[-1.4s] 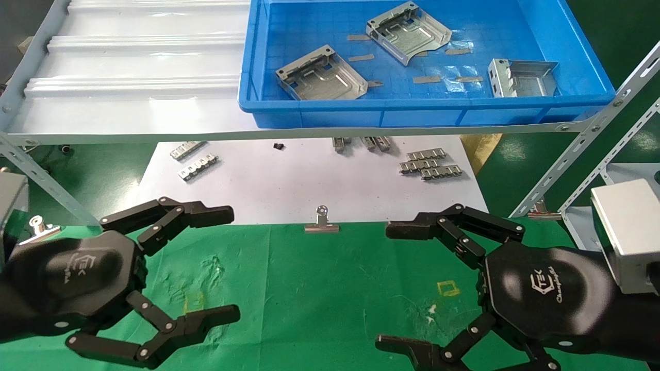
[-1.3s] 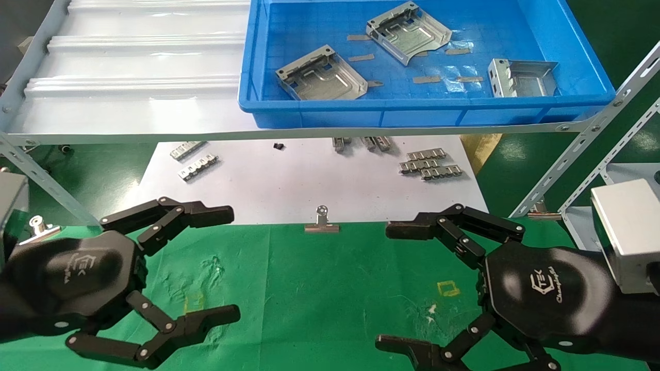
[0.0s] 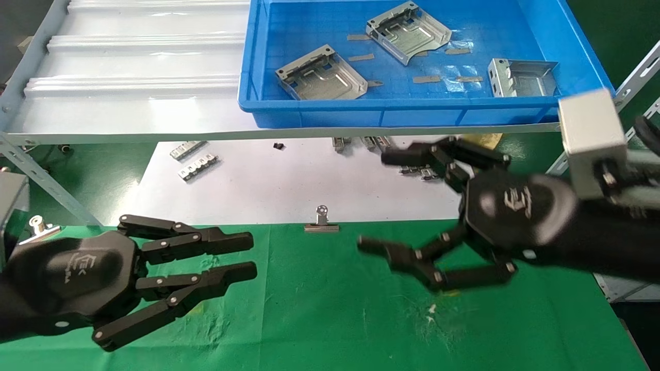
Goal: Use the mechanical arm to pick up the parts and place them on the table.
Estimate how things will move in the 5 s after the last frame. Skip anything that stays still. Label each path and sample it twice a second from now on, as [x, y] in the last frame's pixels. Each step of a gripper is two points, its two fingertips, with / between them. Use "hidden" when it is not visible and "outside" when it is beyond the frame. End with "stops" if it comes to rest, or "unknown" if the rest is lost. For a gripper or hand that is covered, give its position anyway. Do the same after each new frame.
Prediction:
silver metal bracket: [408, 33] [408, 33] [408, 33] [408, 32] [408, 31] [405, 28] [405, 13] [410, 97] [426, 230] [438, 269] [444, 263]
robot's left gripper: [252, 275]/[251, 241] [254, 261]/[253, 253] [254, 259]/[254, 255] [254, 259]/[254, 255] [254, 262]/[253, 252] [251, 277]/[250, 239] [242, 299]/[241, 223] [235, 309]/[236, 217] stops
robot's right gripper: [367, 211]/[386, 152] [359, 66]/[392, 37] [357, 60]/[389, 36] [365, 58]/[391, 41] [373, 61]/[385, 53] [378, 53]/[381, 51] [389, 32]/[391, 30] [419, 126]/[420, 123] [433, 303]/[433, 300] [439, 301]/[439, 299] [451, 307]/[451, 305]

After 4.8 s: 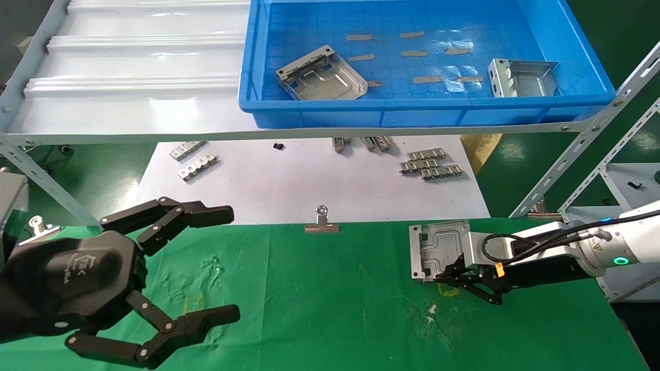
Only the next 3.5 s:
silver metal bracket: [440, 250] [448, 279] [451, 295] stops
robot's right gripper: [445, 295]/[444, 293] [460, 330]/[459, 328] [465, 330]/[463, 324] [453, 299]/[450, 279] [448, 297]/[446, 259] [419, 295]/[420, 248] [397, 291]/[402, 239] [389, 301]/[395, 237]

